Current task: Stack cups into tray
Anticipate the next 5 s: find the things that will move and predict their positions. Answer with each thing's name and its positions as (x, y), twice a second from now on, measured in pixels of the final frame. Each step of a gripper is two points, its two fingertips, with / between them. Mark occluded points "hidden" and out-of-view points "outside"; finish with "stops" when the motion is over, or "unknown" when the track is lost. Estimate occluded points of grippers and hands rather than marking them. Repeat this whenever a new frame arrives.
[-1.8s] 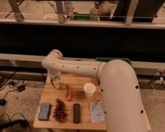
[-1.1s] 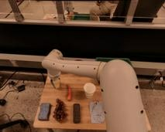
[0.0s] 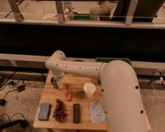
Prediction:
small dark and silver object: (55, 82) (55, 82) (55, 82) (55, 82) (55, 82) (57, 82) (57, 82) (58, 79) (62, 72) (73, 69) (78, 67)
robot's right gripper: (60, 87)/(55, 75) (59, 87)/(54, 75) (58, 88)/(53, 75) (58, 89)/(53, 77) (59, 91)/(54, 79) (58, 88)/(56, 84) (57, 86)/(56, 85) (58, 81)/(57, 80) (62, 76)/(62, 74) (73, 71)/(73, 70) (79, 69)/(78, 68)

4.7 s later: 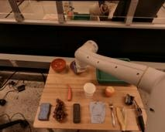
small dark and silver object: (77, 68) (78, 67) (80, 67) (84, 62) (90, 60) (94, 59) (99, 59) hidden hidden hidden hidden
robot's right gripper: (77, 70)/(77, 68) (79, 69)/(79, 68) (79, 69)/(79, 68) (81, 67)/(81, 65) (89, 63)/(89, 61) (92, 63)/(92, 61) (97, 61)/(97, 60) (101, 61)/(102, 59) (105, 61)/(106, 60) (108, 60)/(109, 59) (113, 58)/(114, 57)

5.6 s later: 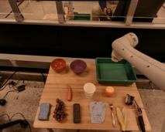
small dark and silver object: hidden hidden hidden hidden (112, 67) (112, 67) (113, 68) (114, 67) (115, 67) (115, 67) (114, 67)
robot's right gripper: (113, 58)/(114, 57) (113, 61)/(114, 60) (113, 63)/(113, 62) (112, 67)/(112, 65) (110, 69)/(110, 68) (110, 70)/(111, 69) (110, 71)/(111, 70) (110, 71)/(111, 70) (111, 70)/(112, 69) (110, 70)/(111, 69) (110, 70)/(111, 69)

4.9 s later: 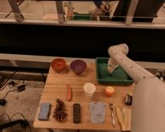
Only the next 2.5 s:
robot's right gripper: (110, 70)/(111, 69) (109, 72)/(112, 68) (107, 74)/(114, 65) stops

